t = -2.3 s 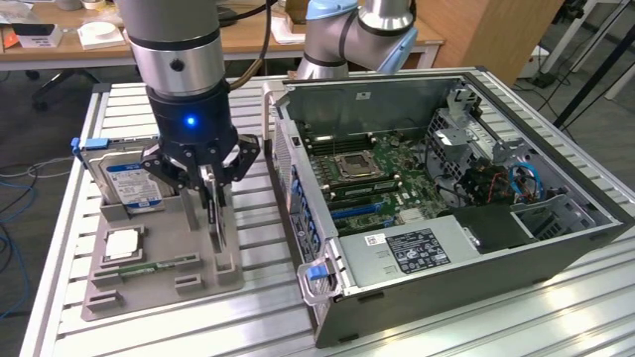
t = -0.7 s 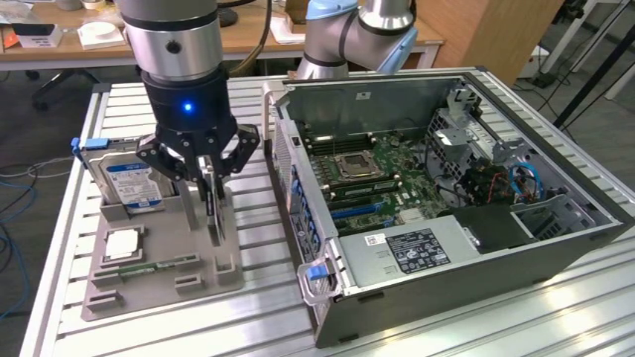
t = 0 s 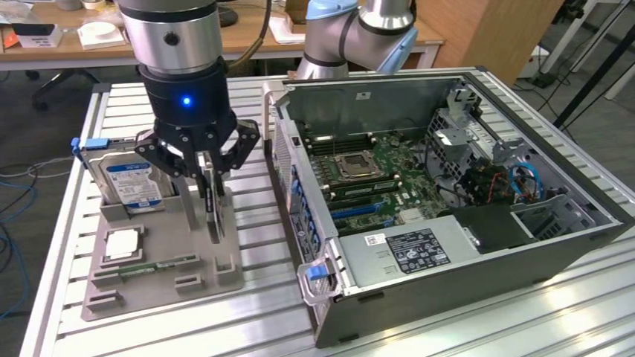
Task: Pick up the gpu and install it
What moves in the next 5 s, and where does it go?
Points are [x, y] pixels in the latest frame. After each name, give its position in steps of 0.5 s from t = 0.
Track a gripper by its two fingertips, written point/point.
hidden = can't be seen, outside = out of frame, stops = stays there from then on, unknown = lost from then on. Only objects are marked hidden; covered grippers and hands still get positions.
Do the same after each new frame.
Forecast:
graphics card: [211, 196] [211, 194] [211, 193] [210, 192] [210, 190] [210, 190] [210, 189] [210, 188] [210, 187] stops

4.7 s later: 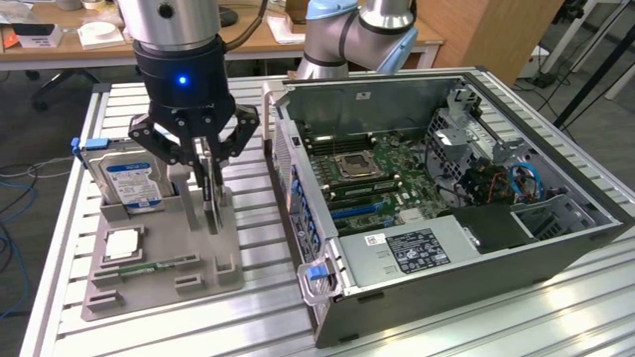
graphics card: [209, 184] [209, 182] [208, 179] [207, 176] [207, 173] [207, 171] [207, 170] stops
gripper: [217, 182]/[204, 184] [217, 180]/[203, 182] [217, 177]/[203, 179] [216, 175]/[202, 176] [216, 172]/[202, 174] [215, 170]/[201, 172] [215, 168]/[201, 170] stops

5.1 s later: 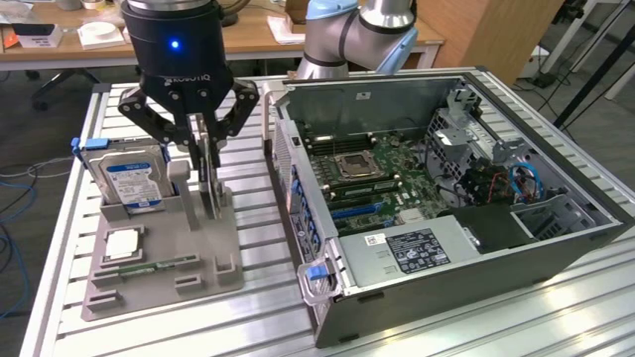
graphics card: [205, 166] [205, 164] [205, 162] [205, 159] [204, 157] [203, 155] [203, 153] stops
gripper: [215, 165]/[200, 167] [214, 164]/[200, 166] [214, 162]/[199, 164] [214, 159]/[199, 161] [213, 157]/[198, 159] [213, 156]/[198, 157] [213, 155]/[198, 156] stops

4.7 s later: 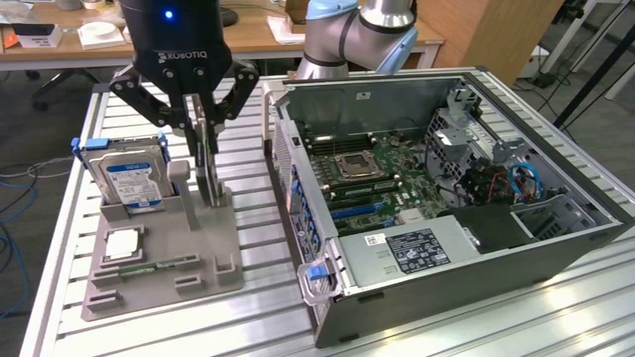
graphics card: [203, 150] [203, 149] [202, 148] [202, 147] [202, 146] [202, 145] [202, 144] [202, 142] [202, 140] stops
gripper: [212, 151]/[197, 153] [212, 150]/[197, 152] [212, 149]/[197, 151] [212, 148]/[197, 150] [212, 148]/[196, 149] [212, 147]/[196, 149] [211, 146]/[196, 148] [211, 144]/[196, 145] [211, 142]/[195, 143] stops

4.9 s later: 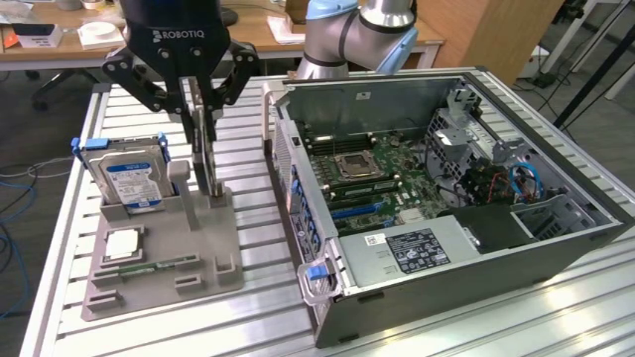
graphics card: [200, 136] [200, 134] [199, 132] [199, 131] [199, 129] [199, 128] [199, 126] [198, 125] [198, 123] stops
gripper: [210, 139]/[194, 140] [210, 137]/[194, 138] [210, 135]/[194, 137] [210, 134]/[194, 136] [209, 133]/[193, 135] [209, 132]/[193, 133] [209, 130]/[193, 132] [209, 128]/[192, 130] [208, 127]/[192, 128] stops

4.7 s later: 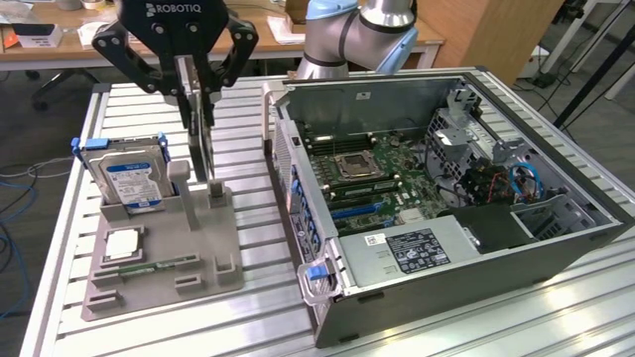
graphics card: [197, 120] [197, 119] [197, 117] [196, 116] [201, 116] [206, 115] [210, 115] [215, 114] [219, 114] [222, 114] [226, 113]
gripper: [208, 124]/[191, 125] [207, 122]/[191, 123] [207, 121]/[191, 122] [207, 121]/[191, 122] [210, 120]/[193, 122] [214, 120]/[198, 121] [220, 119]/[203, 121] [224, 119]/[208, 120] [228, 119]/[212, 120] [232, 118]/[215, 120] [235, 118]/[219, 119]

